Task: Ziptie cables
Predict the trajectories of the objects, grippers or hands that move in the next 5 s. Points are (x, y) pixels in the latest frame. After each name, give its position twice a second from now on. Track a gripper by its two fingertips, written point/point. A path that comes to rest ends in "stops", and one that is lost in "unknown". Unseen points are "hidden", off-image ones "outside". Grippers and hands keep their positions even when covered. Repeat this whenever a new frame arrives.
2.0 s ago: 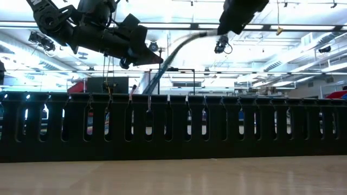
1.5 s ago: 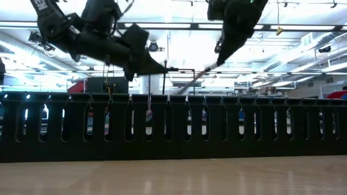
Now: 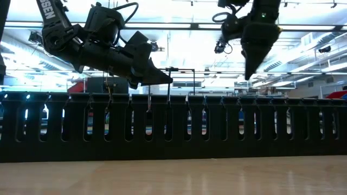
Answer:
robot's right gripper: (244, 78)/(243, 79) (214, 81)/(206, 82) (211, 94)/(200, 95) (200, 114)/(189, 111) (208, 122)/(195, 114) (212, 129)/(198, 118) (202, 143)/(188, 130) (195, 139)/(187, 129) (194, 138)/(189, 131) (192, 136)/(187, 129) (182, 127)/(178, 121)

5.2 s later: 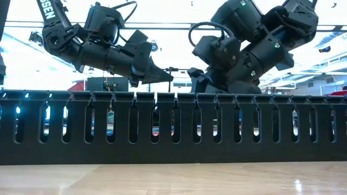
black zip tie: (169, 104) (170, 105) (171, 105) (172, 100) stops
bundle of colored cables: (168, 131) (168, 129) (168, 128) (168, 125) stops
robot's left gripper: (172, 79)/(172, 79) (173, 76)/(173, 76) (174, 75)/(174, 75) (175, 73)/(175, 73) (173, 73)/(173, 73) (173, 72)/(173, 72) (173, 72)/(173, 72) (177, 70)/(177, 70) (175, 72)/(175, 72) (175, 75)/(175, 75) (175, 75)/(175, 75)
robot's right gripper: (177, 120)/(172, 115) (169, 112)/(169, 112) (169, 97)/(169, 97) (174, 78)/(174, 78) (172, 72)/(172, 72) (171, 67)/(171, 67) (171, 67)/(171, 67) (170, 65)/(170, 65) (171, 66)/(171, 66) stops

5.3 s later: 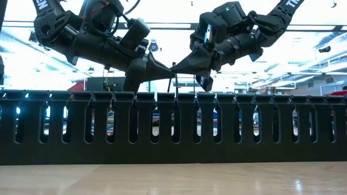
black zip tie: (173, 98) (173, 97) (173, 97) (174, 96) (174, 93) stops
robot's left gripper: (174, 75)/(174, 75) (174, 75)/(174, 75) (174, 74)/(174, 74) (175, 70)/(175, 70) (175, 70)/(175, 70) (176, 66)/(176, 66) (175, 68)/(175, 68) stops
robot's right gripper: (173, 68)/(173, 68) (173, 68)/(173, 68) (173, 66)/(173, 66) (173, 66)/(173, 66) (174, 61)/(174, 61) stops

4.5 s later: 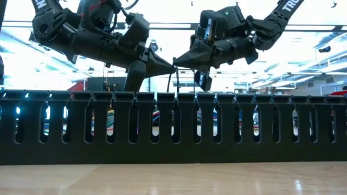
black zip tie: (173, 93) (173, 93) (173, 92) (173, 92) (172, 94) (171, 98) stops
robot's left gripper: (175, 70)/(175, 70) (175, 70)/(175, 70) (175, 69)/(175, 69) (175, 68)/(175, 68) (174, 70)/(174, 70) (174, 72)/(174, 72) (173, 74)/(173, 74) stops
robot's right gripper: (174, 61)/(174, 61) (174, 61)/(174, 61) (174, 60)/(174, 60) (174, 58)/(174, 58) (173, 59)/(173, 59) (174, 67)/(174, 67) (174, 68)/(174, 68) (177, 71)/(178, 80) (179, 55)/(176, 72) (178, 60)/(175, 73) (177, 60)/(174, 72)

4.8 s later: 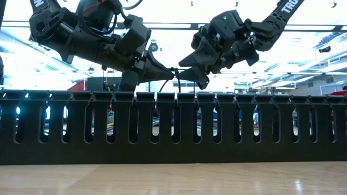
robot's left gripper: (173, 76)/(173, 76) (173, 76)/(173, 76) (173, 76)/(173, 76) (173, 77)/(173, 77) (173, 77)/(173, 77) (173, 77)/(173, 77) (172, 80)/(172, 80) (170, 86)/(170, 86) (164, 83)/(164, 83) (165, 70)/(165, 70) (162, 71)/(168, 65)
robot's right gripper: (178, 62)/(175, 74) (177, 57)/(173, 68) (175, 57)/(172, 66) (174, 59)/(172, 66) (173, 64)/(172, 68) (173, 66)/(173, 66) (171, 61)/(171, 61) (170, 58)/(170, 58) (173, 65)/(173, 65) (174, 68)/(174, 68) (174, 67)/(174, 67)

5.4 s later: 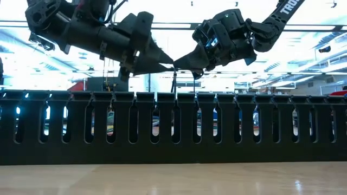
black zip tie: (173, 99) (173, 98) (173, 98) (172, 96) (172, 93) (172, 93) (173, 90) (173, 85) (174, 84) (174, 87) (174, 89)
robot's left gripper: (166, 69)/(172, 62) (175, 67)/(181, 61) (174, 70)/(179, 66) (175, 71)/(178, 69) (175, 74)/(177, 73) (175, 85)/(176, 84) (174, 86)/(176, 85) (174, 86)/(176, 85) (172, 92)/(173, 92) (171, 94)/(172, 94) (177, 84)/(178, 83)
robot's right gripper: (173, 62)/(173, 62) (173, 61)/(173, 61) (172, 59)/(172, 59) (172, 58)/(172, 58) (172, 52)/(172, 52) (173, 53)/(173, 53) (174, 45)/(174, 45) (180, 35)/(180, 35) (181, 35)/(181, 35) (182, 37)/(182, 37) (179, 58)/(178, 64)

